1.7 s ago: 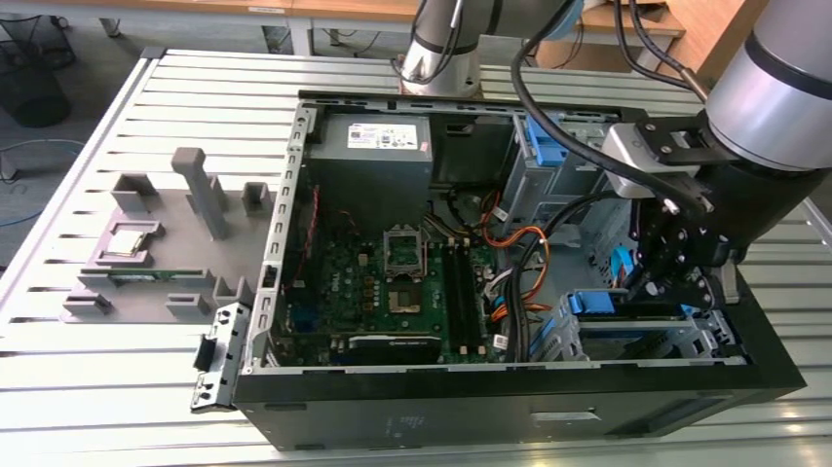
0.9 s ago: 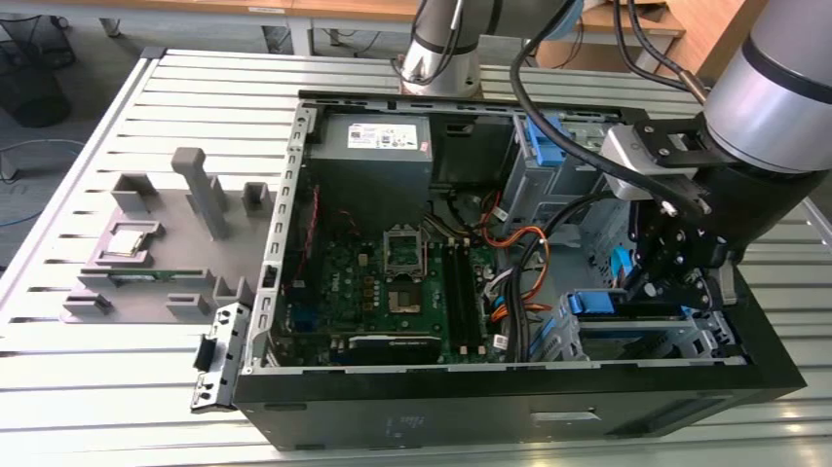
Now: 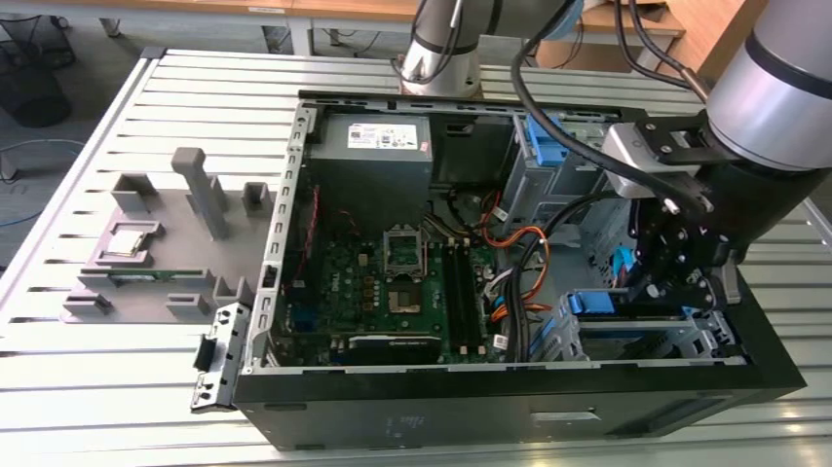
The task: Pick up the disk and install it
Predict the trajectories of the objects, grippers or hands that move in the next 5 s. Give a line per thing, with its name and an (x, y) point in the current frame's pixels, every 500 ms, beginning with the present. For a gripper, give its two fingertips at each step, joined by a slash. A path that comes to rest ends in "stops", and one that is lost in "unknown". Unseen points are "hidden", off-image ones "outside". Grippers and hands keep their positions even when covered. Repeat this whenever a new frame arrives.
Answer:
black robot gripper: (624, 292)/(630, 301) (626, 285)/(635, 298) (628, 281)/(638, 296) (627, 281)/(638, 295) (627, 281)/(637, 295) (627, 280)/(637, 294) (627, 280)/(637, 294) (627, 279)/(637, 293) (627, 279)/(637, 293) (628, 277)/(638, 292) (631, 273)/(642, 289)

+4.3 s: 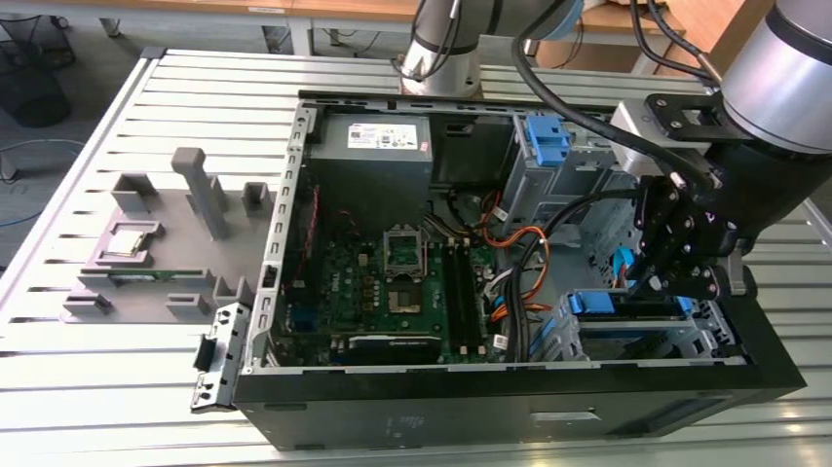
black robot gripper: (627, 279)/(637, 293) (630, 275)/(640, 290) (635, 272)/(646, 288) (644, 272)/(654, 287) (651, 274)/(662, 288) (662, 274)/(672, 288) (667, 274)/(678, 288) stops

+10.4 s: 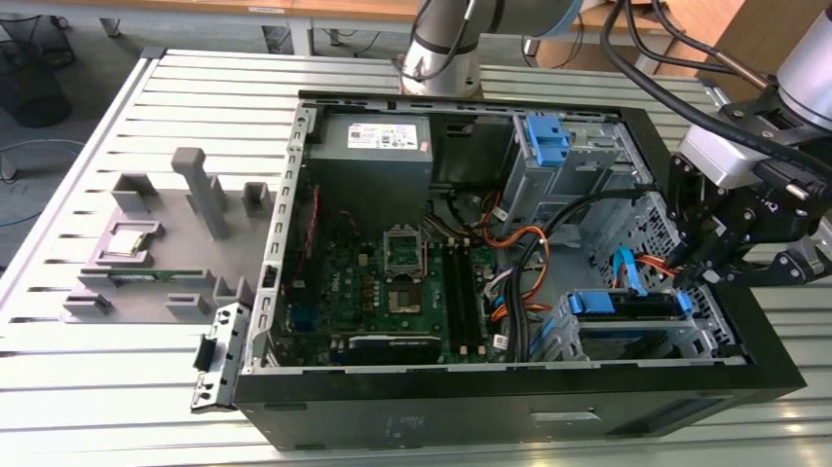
black robot gripper: (673, 279)/(679, 287) (669, 278)/(674, 286) (664, 278)/(669, 286) (659, 277)/(664, 285) (655, 277)/(660, 284) (653, 276)/(658, 284) (654, 277)/(659, 284) (657, 278)/(662, 285) (655, 279)/(660, 287) stops

